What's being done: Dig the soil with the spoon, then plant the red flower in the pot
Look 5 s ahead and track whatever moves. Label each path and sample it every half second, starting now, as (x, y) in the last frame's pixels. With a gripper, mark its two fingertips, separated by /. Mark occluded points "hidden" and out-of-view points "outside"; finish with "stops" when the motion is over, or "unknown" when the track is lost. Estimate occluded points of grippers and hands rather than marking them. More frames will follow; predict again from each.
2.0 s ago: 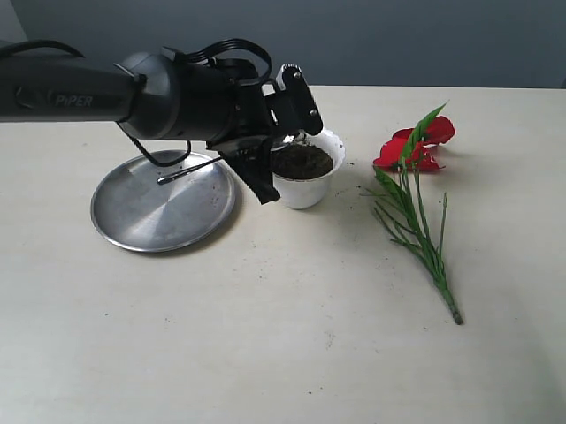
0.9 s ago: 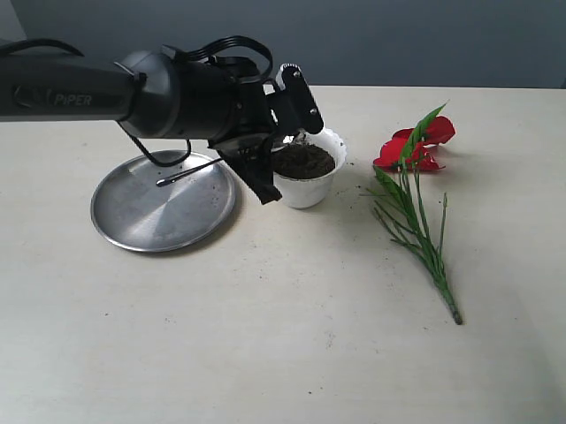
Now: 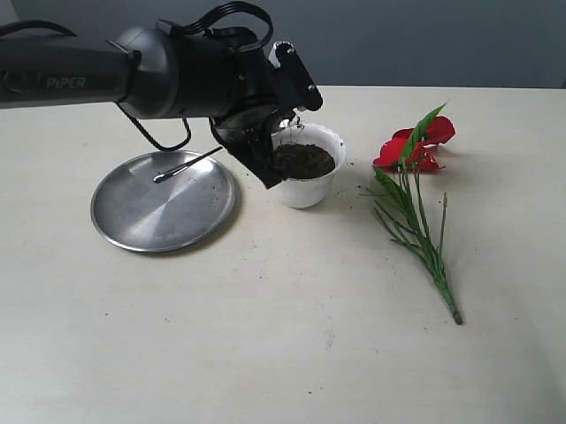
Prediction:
metal spoon: (227, 146) (239, 153) (248, 150) (256, 139) (267, 150) (267, 136) (241, 108) (196, 84) (158, 122) (163, 156) (155, 181)
left gripper: (244, 142)/(241, 135) (253, 149)/(249, 142) (261, 145)/(257, 139) (269, 135)/(264, 129) (273, 142)/(275, 141) (269, 127)/(275, 129) (242, 101)/(249, 102) (195, 76)/(202, 77) (157, 111)/(164, 112) (162, 146)/(169, 147) (154, 172)/(161, 172)

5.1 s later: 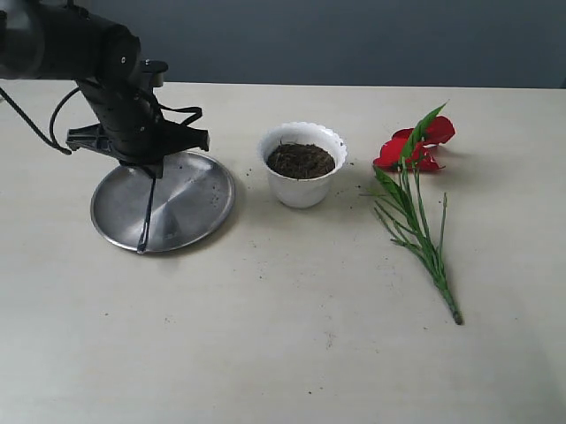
metal spoon: (153, 186) (160, 183) (161, 182) (163, 201) (166, 197) (164, 193) (164, 198) stops
left gripper: (152, 177)/(159, 178) (160, 175)/(167, 175) (161, 173)/(168, 173) (162, 194)/(169, 194) (165, 189)/(172, 189) (163, 186)/(170, 186) (162, 191)/(169, 191) (163, 195)/(170, 195) (161, 195)/(172, 195) (153, 189)/(181, 190) (147, 162)/(175, 163)

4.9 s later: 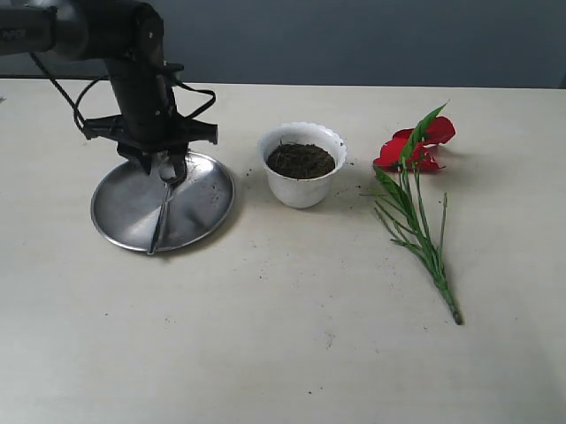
left gripper: (147, 173)/(180, 175) (148, 117)/(156, 117) (162, 64)/(169, 64) (170, 32)/(177, 32) outside outside outside outside outside outside outside

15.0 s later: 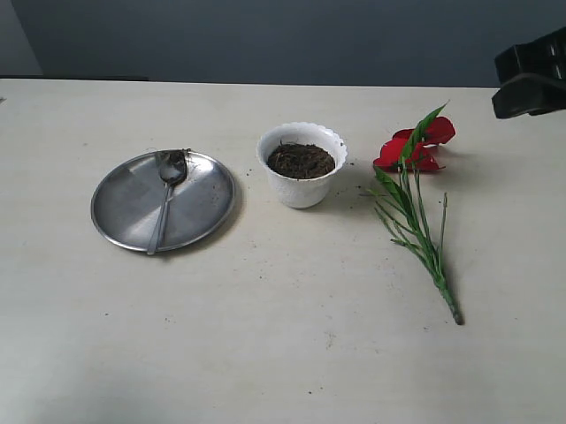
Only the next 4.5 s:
right gripper: (496, 113)/(503, 116) (449, 159)/(456, 161) (429, 177)/(438, 178) (417, 193)/(447, 185) (405, 214)/(455, 201) (393, 193)/(441, 184) (389, 209)/(440, 197) (390, 223)/(439, 201) (381, 215)/(426, 187) (374, 224)/(433, 201)

